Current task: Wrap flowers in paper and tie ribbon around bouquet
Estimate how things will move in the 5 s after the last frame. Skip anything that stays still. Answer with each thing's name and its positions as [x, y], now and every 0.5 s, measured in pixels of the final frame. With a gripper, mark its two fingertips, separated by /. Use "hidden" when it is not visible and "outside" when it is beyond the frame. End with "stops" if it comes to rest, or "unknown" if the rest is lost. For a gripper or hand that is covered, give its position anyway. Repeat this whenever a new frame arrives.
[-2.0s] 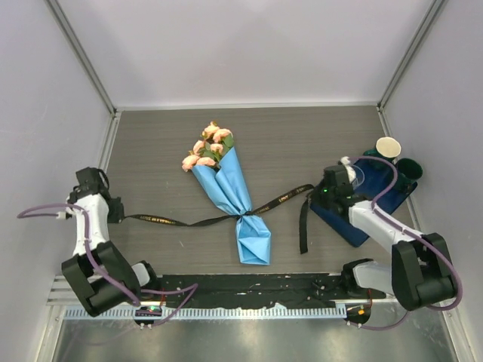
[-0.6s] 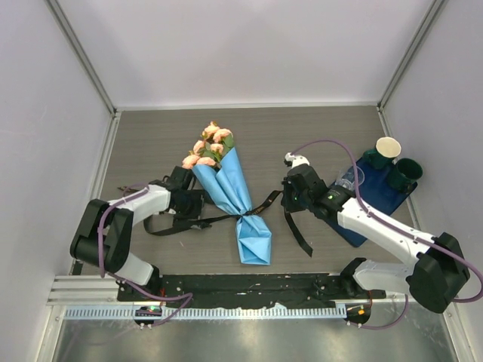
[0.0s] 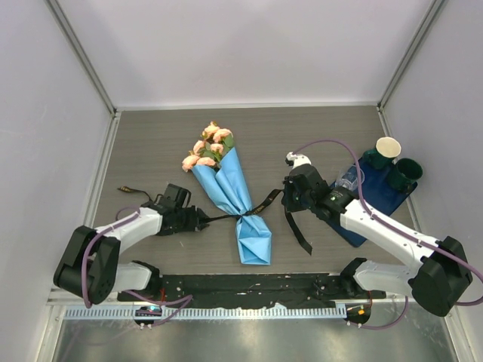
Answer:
flower bouquet in blue paper: [229, 189] [214, 191] stops
black ribbon with gold lettering: [225, 216] [216, 217] [211, 214] [205, 209] [197, 204] [195, 206] [192, 213] stops
robot's left gripper: [206, 225]/[206, 218] [187, 194]/[188, 193] [208, 187]/[208, 187] [215, 205]/[215, 205] [204, 213]/[205, 213] [207, 217]/[207, 217] [211, 220]/[211, 220] [212, 220]/[213, 220] [210, 210]/[210, 210] [204, 206]/[204, 206] [200, 209]/[200, 209]
robot's right gripper: [283, 201]/[283, 201] [286, 199]/[286, 199] [258, 201]/[258, 201] [232, 177]/[232, 177] [200, 164]/[200, 164] [177, 164]/[177, 164] [185, 210]/[185, 210] [189, 203]/[200, 206] [205, 214]/[216, 204] [191, 260]/[192, 241] [186, 252]/[186, 238]

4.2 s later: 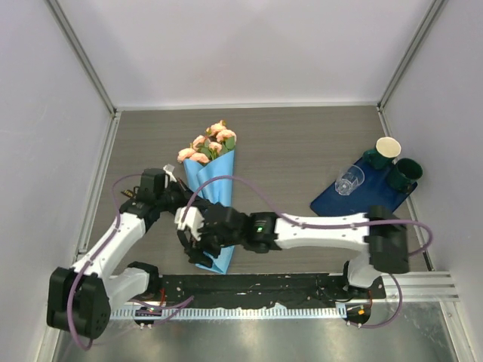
black ribbon with gold lettering: [189, 214] [189, 215] [190, 215] [190, 216] [203, 218] [212, 220] [218, 223] [220, 223] [220, 222] [219, 223] [217, 223]
robot's left gripper: [208, 203]/[209, 203] [202, 208]/[202, 208] [200, 209]/[200, 209] [201, 208]/[201, 208] [201, 206]/[201, 205] [201, 206]/[202, 206] [201, 206]/[201, 206] [201, 209]/[201, 209] [199, 209]/[199, 208] [190, 217]/[191, 217] [180, 237]/[186, 227]
robot's right gripper: [191, 258]/[195, 238] [187, 256]/[187, 237] [185, 248]/[185, 243] [178, 244]/[178, 244] [226, 222]/[226, 222] [271, 239]/[272, 239] [219, 218]/[224, 211] [218, 227]/[223, 219] [225, 224]/[226, 223] [222, 225]/[222, 225] [213, 229]/[213, 229]

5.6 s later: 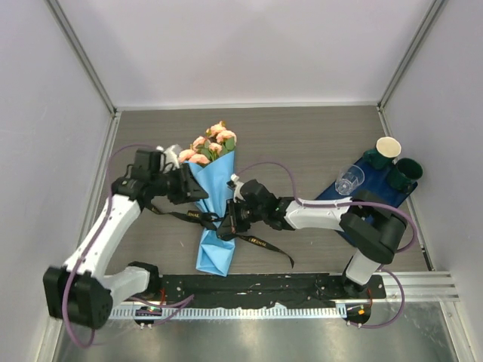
flower bouquet in blue paper: [211, 193] [211, 193] [211, 193] [213, 192] [218, 189] [222, 186] stops
black ribbon with gold lettering: [216, 223] [216, 223] [216, 223] [217, 223] [222, 221] [227, 220] [232, 218] stops
robot's left gripper: [200, 198]/[208, 195] [209, 205]/[219, 210] [208, 208]/[216, 212] [207, 211]/[218, 216] [223, 215]/[223, 215] [234, 201]/[237, 201] [237, 199]/[238, 199] [237, 202]/[238, 202] [235, 206]/[236, 206] [233, 212]/[234, 212] [231, 217]/[232, 216]
robot's right gripper: [217, 233]/[217, 233] [217, 232]/[217, 232] [215, 229]/[215, 229] [216, 230]/[216, 230] [224, 227]/[224, 227] [240, 219]/[240, 219] [240, 219]/[240, 219] [236, 212]/[236, 212] [234, 209]/[234, 209] [231, 207]/[231, 207] [230, 207]/[231, 209]

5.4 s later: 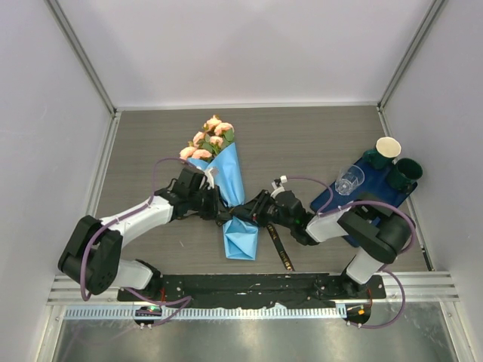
robot's left gripper: [230, 218]/[231, 217] [229, 218]/[231, 218] [229, 219]/[231, 218] [230, 220]/[232, 219] [224, 217]/[230, 215] [221, 207]/[229, 204] [223, 210]/[227, 208] [223, 199]/[225, 198] [226, 206]/[229, 203] [225, 208]/[229, 205] [224, 214]/[228, 210]
robot's right gripper: [234, 210]/[237, 214] [234, 210]/[238, 215] [227, 209]/[232, 215] [225, 204]/[228, 208] [229, 208]/[229, 208] [230, 209]/[230, 209] [230, 210]/[230, 210] [230, 212]/[230, 212] [228, 211]/[229, 213] [231, 213]/[231, 213] [232, 215]/[232, 215]

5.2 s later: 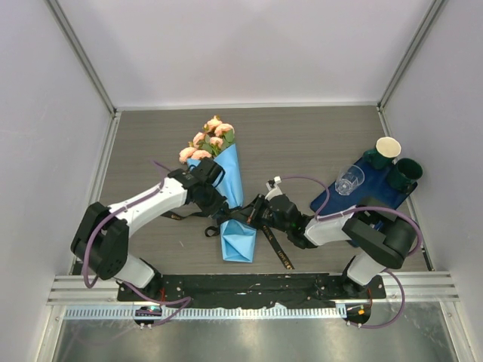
robot's left gripper: [224, 215]/[228, 212] [223, 214]/[227, 211] [224, 207]/[224, 207] [233, 204]/[233, 203] [232, 201]/[232, 201] [235, 203]/[235, 203] [234, 204]/[234, 204] [234, 205]/[234, 205] [233, 204]/[234, 204] [214, 204]/[228, 198] [205, 227]/[217, 217]
robot's right gripper: [232, 216]/[232, 216] [232, 216]/[232, 216] [234, 220]/[234, 220] [233, 221]/[241, 218] [235, 212]/[244, 206] [236, 213]/[241, 201] [234, 212]/[236, 203] [232, 213]/[233, 203] [231, 209]/[231, 209] [229, 204]/[229, 204] [229, 204]/[229, 204]

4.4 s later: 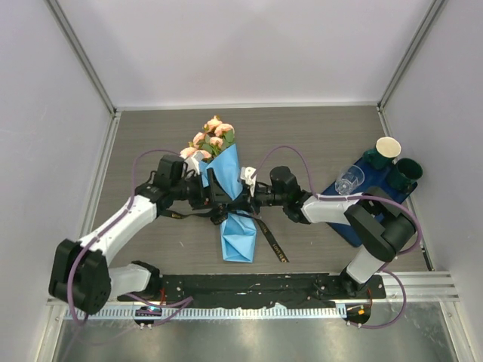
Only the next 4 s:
flower bouquet in blue paper: [221, 186] [221, 186] [221, 186] [221, 186] [221, 186] [222, 186] [222, 186] [228, 185] [235, 183]
black ribbon with gold lettering: [226, 217] [223, 216] [223, 216] [223, 216] [224, 216] [224, 216] [225, 215] [234, 212] [241, 210]
robot's left gripper: [217, 205]/[231, 199] [205, 228]/[217, 218] [213, 223]/[224, 214] [218, 222]/[226, 216] [222, 221]/[222, 221] [208, 230]/[209, 230] [204, 232]/[204, 232] [201, 230]/[202, 229] [184, 242]/[185, 242]
robot's right gripper: [230, 205]/[230, 205] [229, 204]/[229, 204] [229, 204]/[229, 204] [227, 204]/[227, 204] [228, 203]/[228, 203] [243, 195]/[243, 195] [263, 192]/[263, 192] [272, 194]/[272, 194] [296, 187]/[296, 187]

